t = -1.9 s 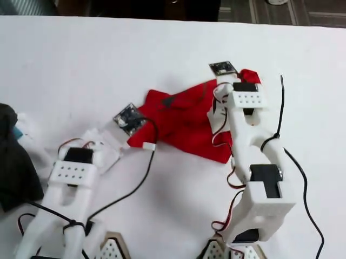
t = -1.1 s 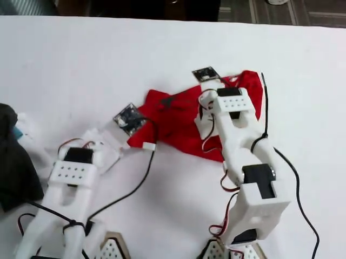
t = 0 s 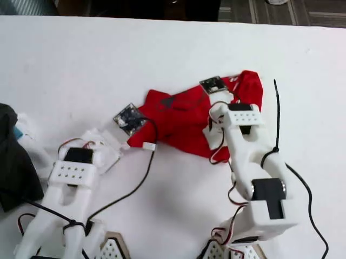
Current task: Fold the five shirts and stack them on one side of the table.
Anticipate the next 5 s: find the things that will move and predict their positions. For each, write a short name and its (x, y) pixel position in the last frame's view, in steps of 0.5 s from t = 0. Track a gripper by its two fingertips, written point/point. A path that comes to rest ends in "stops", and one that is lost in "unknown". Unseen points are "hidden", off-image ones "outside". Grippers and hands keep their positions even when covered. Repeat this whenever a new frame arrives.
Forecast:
red shirt: (203, 118) (203, 117) (203, 120) (203, 124) (204, 128) stops
right gripper: (220, 152)/(230, 148) (217, 147)/(228, 143) (219, 155)/(233, 151) (220, 159)/(237, 154) (220, 159)/(240, 153) (220, 162)/(242, 155) (221, 166)/(243, 160) stops

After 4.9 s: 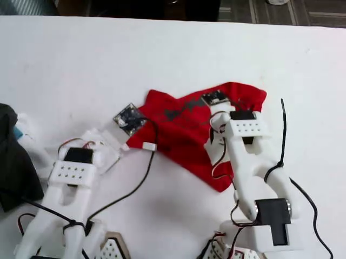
red shirt: (204, 130) (204, 130) (204, 130) (204, 130) (203, 130) (202, 130) (202, 129) (202, 129) (202, 128) (200, 123) (200, 122)
right gripper: (220, 168)/(242, 162) (220, 168)/(242, 162) (220, 168)/(242, 162) (217, 170)/(238, 163) (216, 169)/(231, 164) (216, 167)/(224, 164) (216, 167)/(221, 165) (216, 167)/(221, 165) (221, 160)/(226, 159) (227, 150)/(232, 149) (228, 149)/(233, 147)

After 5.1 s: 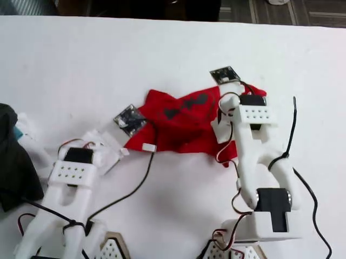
red shirt: (200, 122) (200, 122) (199, 119) (198, 115) (202, 114) (213, 118) (224, 121) (213, 151) (217, 152) (210, 167) (204, 121)
left gripper: (121, 144)/(124, 148) (121, 144)/(124, 148) (114, 136)/(117, 140) (107, 127)/(111, 132) (94, 116)/(98, 121) (72, 99)/(75, 105) (50, 83)/(53, 90) (23, 109)/(28, 117) (24, 114)/(31, 122) (23, 123)/(30, 131) (60, 78)/(66, 85)
right gripper: (228, 149)/(232, 147) (228, 148)/(233, 146) (239, 133)/(244, 131) (250, 118)/(256, 117) (270, 101)/(277, 100) (306, 81)/(311, 79) (342, 60)/(345, 59) (343, 112)/(345, 111) (343, 123)/(345, 121) (343, 137)/(345, 135) (312, 33)/(322, 33)

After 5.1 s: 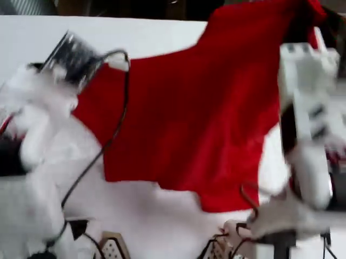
red shirt: (203, 108) (182, 104) (180, 107) (190, 108) (196, 156) (196, 184) (199, 185) (199, 188) (197, 192) (195, 197) (195, 146)
left gripper: (69, 67)/(75, 73) (79, 63)/(84, 68) (82, 71)/(86, 76) (53, 77)/(58, 83) (28, 118)/(34, 125) (18, 135)/(24, 142) (15, 131)/(20, 139) (11, 132)/(15, 141) (5, 142)/(10, 151) (0, 152)/(5, 161) (12, 107)/(18, 116)
right gripper: (304, 6)/(316, 7) (268, 8)/(275, 8) (260, 22)/(267, 21) (291, 25)/(302, 25) (328, 130)/(338, 129) (338, 184)/(345, 182) (336, 181)/(345, 180) (335, 179)/(345, 178) (334, 179)/(345, 177) (332, 178)/(345, 176) (316, 69)/(330, 66)

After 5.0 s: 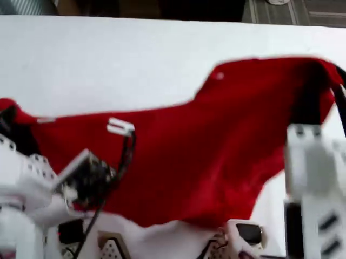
red shirt: (195, 146) (176, 113) (167, 116) (160, 122) (161, 136) (164, 148) (166, 155) (167, 157) stops
left gripper: (12, 107)/(18, 116) (26, 80)/(32, 87) (49, 87)/(54, 93) (69, 96)/(73, 101) (77, 110)/(81, 115) (82, 132)/(86, 137) (86, 167)/(90, 172) (88, 184)/(92, 190) (86, 188)/(92, 194) (57, 142)/(74, 153) (98, 121)/(111, 134)
right gripper: (316, 69)/(330, 66) (267, 23)/(277, 22) (249, 28)/(257, 27) (235, 38)/(241, 36) (237, 65)/(242, 63) (238, 101)/(244, 98) (241, 155)/(246, 152) (242, 184)/(247, 180) (241, 192)/(248, 188) (252, 169)/(267, 160) (209, 136)/(225, 131)

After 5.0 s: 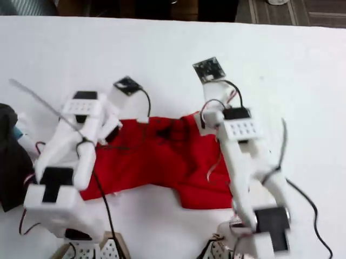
red shirt: (167, 159) (163, 155) (165, 152) stops
left gripper: (98, 121)/(111, 134) (99, 111)/(110, 122) (100, 101)/(110, 112) (102, 105)/(113, 117) (106, 115)/(118, 128) (104, 114)/(115, 126) stops
right gripper: (209, 136)/(225, 131) (220, 133)/(236, 131) (235, 129)/(251, 127) (233, 124)/(250, 122) (224, 129)/(240, 126) (228, 129)/(244, 127) (219, 128)/(236, 125) (219, 129)/(235, 126) (228, 125)/(245, 124) (227, 120)/(243, 118) (218, 126)/(234, 124)

